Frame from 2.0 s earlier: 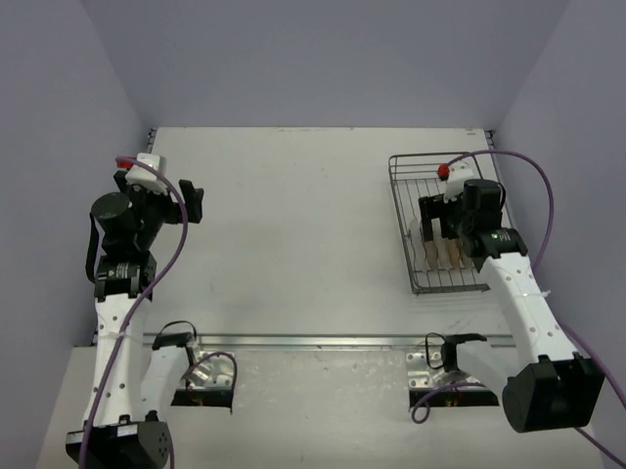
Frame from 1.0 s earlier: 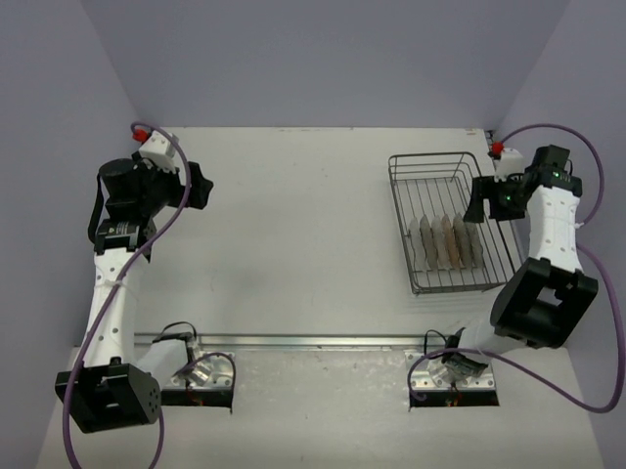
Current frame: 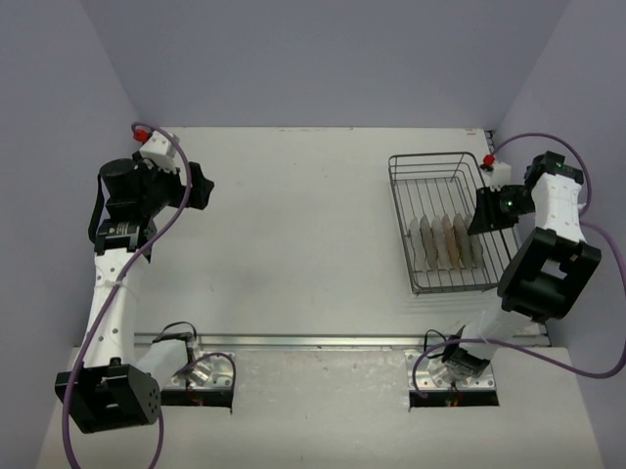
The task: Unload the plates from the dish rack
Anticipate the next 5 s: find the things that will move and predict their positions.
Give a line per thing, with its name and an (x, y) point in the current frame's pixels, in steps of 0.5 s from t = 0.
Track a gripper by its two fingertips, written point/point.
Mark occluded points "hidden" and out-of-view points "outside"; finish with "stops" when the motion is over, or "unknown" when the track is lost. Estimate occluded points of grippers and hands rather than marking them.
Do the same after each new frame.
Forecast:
smoky grey glass plate: (474, 240) (475, 234) (469, 192) (392, 161) (343, 200) (310, 225) (299, 219) (272, 187) (272, 167) (260, 168) (260, 169)
robot's left gripper: (180, 174)/(212, 184) (179, 173)/(212, 183) (179, 172)/(212, 183) (201, 171)/(230, 183) (259, 191)/(280, 205) (286, 219)/(301, 233) (292, 223)/(292, 223) (254, 188)/(254, 188) (254, 171)/(254, 171) (239, 173)/(251, 171) (224, 156)/(244, 154)
robot's right gripper: (469, 233)/(477, 231) (470, 239)/(470, 239) (477, 197)/(477, 197) (399, 184)/(399, 184) (348, 227)/(348, 227) (323, 246)/(323, 246) (326, 253)/(322, 246) (367, 212)/(384, 182) (407, 240)/(435, 224) (410, 233)/(437, 226) (450, 229)/(467, 232)

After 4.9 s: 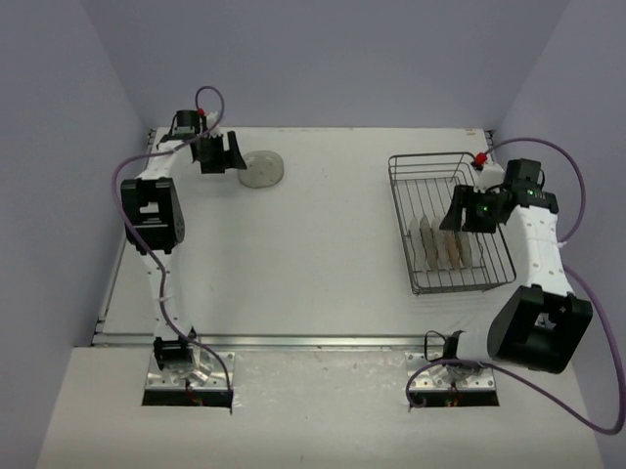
smoky grey glass plate: (463, 240) (471, 242) (469, 240) (463, 240) (463, 240) (464, 238) (466, 190) (387, 196) (359, 212) (349, 221) (342, 224)
robot's left gripper: (228, 169)/(246, 167) (234, 135)/(257, 141) (245, 156)/(267, 163) (246, 145)/(271, 155) (248, 153)/(272, 163) (248, 154)/(273, 163) (253, 156)/(278, 167) (272, 165)/(292, 177) (314, 210)/(329, 228) (317, 216)/(325, 224) (325, 217)/(325, 217)
robot's right gripper: (442, 226)/(460, 228) (454, 229)/(468, 230) (477, 203)/(493, 203) (480, 222)/(492, 225) (458, 237)/(466, 239) (460, 237)/(460, 237) (465, 193)/(465, 193) (388, 226)/(388, 226) (370, 239)/(370, 239) (364, 241)/(364, 241) (359, 245)/(357, 243)

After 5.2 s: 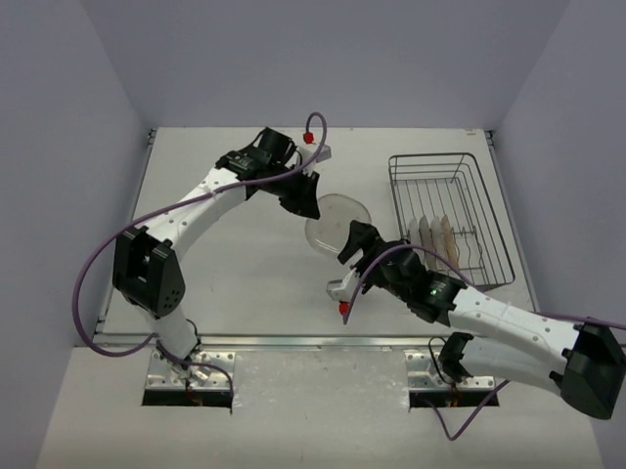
smoky grey glass plate: (338, 225) (291, 185) (276, 179) (260, 173) (258, 172) (258, 172) (258, 172) (258, 172) hidden hidden (258, 172)
amber glass plate: (450, 242) (450, 242) (450, 242) (450, 242) (450, 242) (452, 224) (431, 192) (372, 202) (350, 209) (333, 207) (310, 189)
robot's left gripper: (318, 214)/(318, 214) (232, 152)/(232, 152) (238, 168)/(239, 168) (226, 156)/(246, 153) (228, 115)/(251, 120) (230, 138)/(253, 142) (242, 139)/(263, 142) (291, 179)/(309, 191) (311, 204)/(328, 218) (317, 209)/(320, 211) (310, 200)/(310, 200)
robot's right gripper: (363, 244)/(352, 223) (401, 229)/(418, 200) (422, 237)/(450, 223) (443, 235)/(457, 234) (447, 240)/(455, 240) (445, 230)/(445, 230) (445, 189)/(445, 189) (384, 231)/(384, 231) (363, 232)/(363, 232) (358, 242)/(358, 242) (364, 249)/(353, 221)

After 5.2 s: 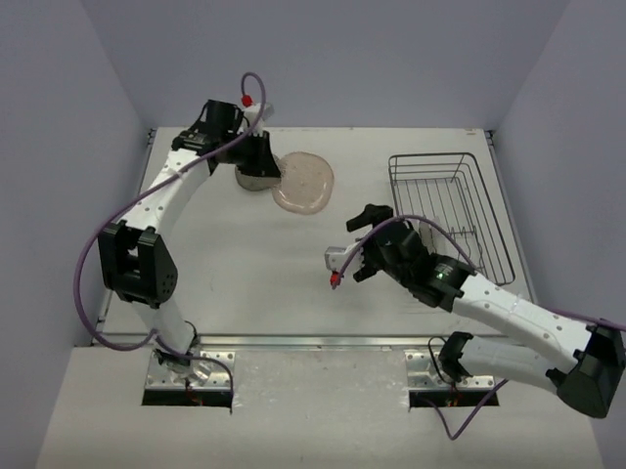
amber glass plate: (302, 183) (249, 158) (255, 169) (258, 171) (258, 171) (258, 171) (258, 171) (258, 171) (258, 171) hidden hidden
clear glass plate: (439, 243) (439, 243) (439, 243) (439, 243) (439, 243) (442, 234) (452, 197) (399, 199) (361, 213) (349, 222) (346, 231)
robot's left gripper: (280, 174)/(280, 174) (227, 159)/(227, 159) (230, 169)/(236, 166) (221, 152)/(236, 146) (225, 157)/(239, 152) (227, 158)/(241, 153) (231, 157)/(247, 152) (274, 164)/(293, 172) (291, 188)/(309, 198) (305, 201)/(317, 211) (310, 199)/(322, 209)
robot's right gripper: (370, 240)/(368, 207) (407, 240)/(436, 219) (412, 238)/(445, 226) (436, 240)/(456, 237) (439, 242)/(449, 239) (435, 240)/(435, 240) (456, 197)/(456, 197) (387, 238)/(387, 238) (364, 229)/(364, 229) (361, 241)/(361, 241) (362, 254)/(362, 254)

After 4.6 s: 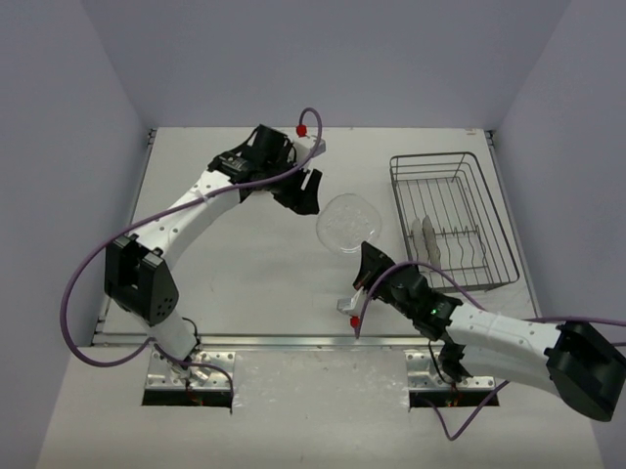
clear glass plate: (348, 223) (346, 233) (341, 236) (339, 237) (283, 175) (262, 167) stops
robot's left gripper: (306, 200)/(318, 210) (313, 203)/(324, 213) (317, 222)/(322, 227) (320, 226)/(320, 226) (269, 179)/(269, 179) (238, 162)/(238, 162) (238, 163)/(239, 163) (226, 161)/(243, 156) (224, 112)/(251, 122) (251, 154)/(274, 167) (251, 153)/(275, 166)
robot's right gripper: (362, 245)/(362, 245) (361, 255)/(361, 255) (356, 258)/(356, 258) (354, 258)/(354, 257) (367, 262)/(356, 238) (372, 243)/(384, 208) (369, 243)/(390, 211) (379, 222)/(408, 201) (414, 237)/(431, 233) (426, 242)/(435, 240) (429, 241)/(429, 241)

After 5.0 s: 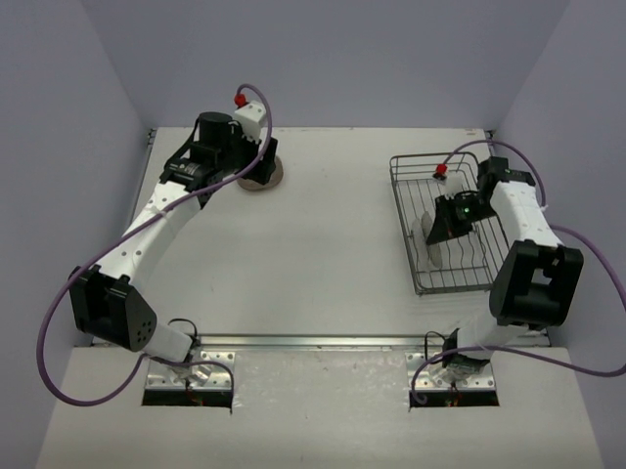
smoky grey glass plate: (431, 239) (433, 195) (386, 215) (336, 215) (328, 204) (327, 200) (302, 185) (274, 170) (252, 161) (254, 166) (256, 169)
robot's left gripper: (251, 153)/(274, 166) (252, 154)/(278, 168) (264, 151)/(288, 165) (279, 175)/(297, 188) (292, 192)/(302, 199) (299, 196)/(304, 199) (292, 194)/(292, 194) (244, 155)/(244, 155) (236, 168)/(236, 168) (229, 165)/(241, 160) (219, 131)/(237, 132)
robot's right gripper: (429, 242)/(429, 242) (434, 207)/(434, 207) (399, 241)/(399, 241) (353, 235)/(353, 235) (347, 221)/(347, 221) (343, 218)/(343, 218) (348, 228)/(335, 205) (378, 223)/(385, 189) (393, 238)/(411, 206) (394, 232)/(420, 209) (427, 229)/(445, 225)

